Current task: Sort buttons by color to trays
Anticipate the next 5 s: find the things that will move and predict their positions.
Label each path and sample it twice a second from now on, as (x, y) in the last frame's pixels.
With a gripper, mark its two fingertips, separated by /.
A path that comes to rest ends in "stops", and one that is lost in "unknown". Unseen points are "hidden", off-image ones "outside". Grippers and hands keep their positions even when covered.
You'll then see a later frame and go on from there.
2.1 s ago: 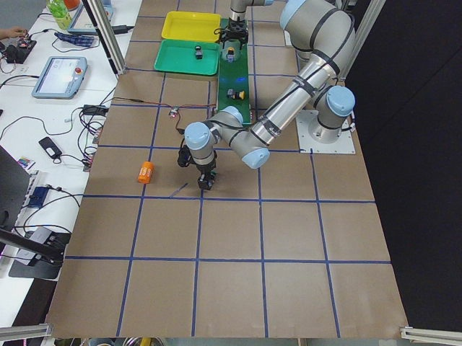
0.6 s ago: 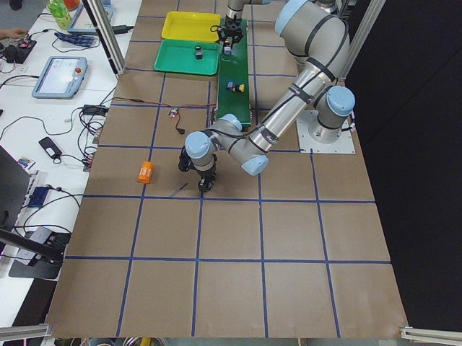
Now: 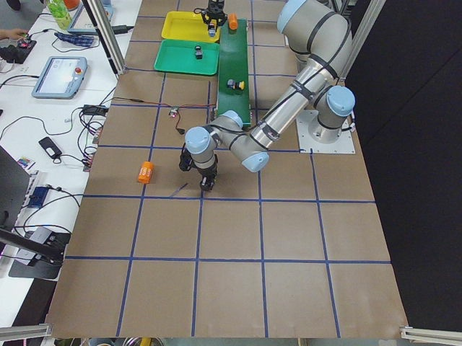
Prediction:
orange cylinder: (232, 22) hidden hidden hidden hidden (230, 12) stops
yellow push button: (235, 85) hidden hidden hidden hidden (235, 72) (235, 70) (235, 68) (235, 65) (235, 63) (235, 60)
green push button: (208, 181) (217, 155) (226, 130) (235, 104) (236, 100) (236, 97) (236, 94) (236, 91) (236, 88) (236, 86) (236, 83)
robot's left gripper: (211, 184)/(215, 169) (216, 136)/(218, 122) (235, 103)/(235, 92) (238, 105)/(238, 92) (226, 104)/(226, 90) (207, 129)/(210, 113) (171, 160)/(177, 142) (145, 183)/(153, 165) (139, 185)/(147, 167) (141, 184)/(146, 166) (144, 181)/(148, 162)
robot's right gripper: (214, 31)/(208, 30) (212, 31)/(204, 29) (218, 30)/(204, 29) (236, 36)/(221, 36) (242, 40)/(226, 40) stops

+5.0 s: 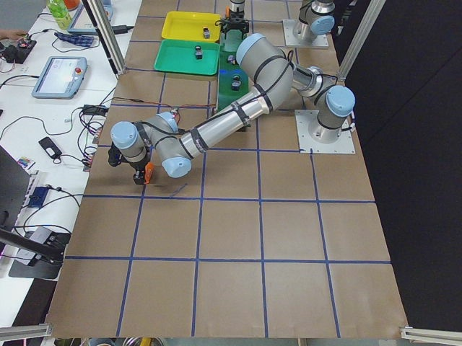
orange cylinder: (146, 172) (146, 172) (152, 164) (172, 139) (192, 115) (212, 101) (222, 95) (227, 92) (233, 88) (234, 86) (233, 83)
green push button: (236, 83) (236, 80) (236, 79) hidden hidden hidden hidden hidden (236, 62) (236, 61) (236, 58)
robot's left gripper: (145, 181)/(148, 162) (147, 180)/(150, 161) (147, 180)/(151, 162) (167, 152)/(170, 135) (198, 119)/(199, 104) (221, 104)/(222, 90) (232, 97)/(232, 83) (229, 95)/(229, 80) (222, 85)/(221, 70) (218, 76)/(218, 61) (216, 70)/(217, 56)
robot's right gripper: (242, 40)/(226, 40) (241, 40)/(226, 39) (239, 40)/(225, 35) (236, 40)/(227, 30) (233, 42)/(232, 31) (234, 45)/(234, 35) (234, 47)/(236, 38) (234, 48)/(236, 38) (234, 48)/(235, 39) (233, 46)/(233, 41) (217, 38)/(217, 33)

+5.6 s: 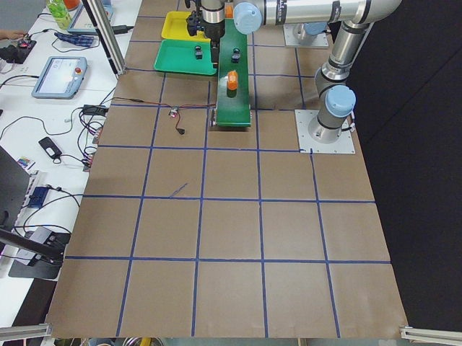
orange cylinder: (232, 80) (232, 77) (232, 75) (232, 73) (232, 70) (232, 67) (232, 65) (232, 63) (232, 60) (232, 58) (232, 56)
green push button: (236, 55) (236, 53) (236, 51) (236, 49) (236, 47) (235, 44) (232, 41) (230, 39) (229, 37) hidden hidden
robot's right gripper: (201, 31)/(200, 27) (201, 33)/(198, 24) (223, 31)/(215, 22) (238, 32)/(224, 27) (242, 35)/(227, 31) (246, 43)/(231, 40) (243, 46)/(228, 43) (237, 47)/(230, 46) (222, 44)/(215, 42) (209, 45)/(202, 44) (213, 42)/(198, 39)

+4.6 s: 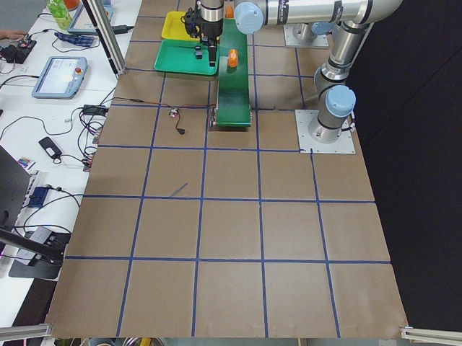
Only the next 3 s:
orange cylinder: (232, 58) (232, 55) (232, 53) (232, 51) (232, 48) (232, 46) (232, 45)
robot's right gripper: (210, 45)/(201, 44) (214, 39)/(199, 37) (223, 19)/(207, 16) outside outside outside outside

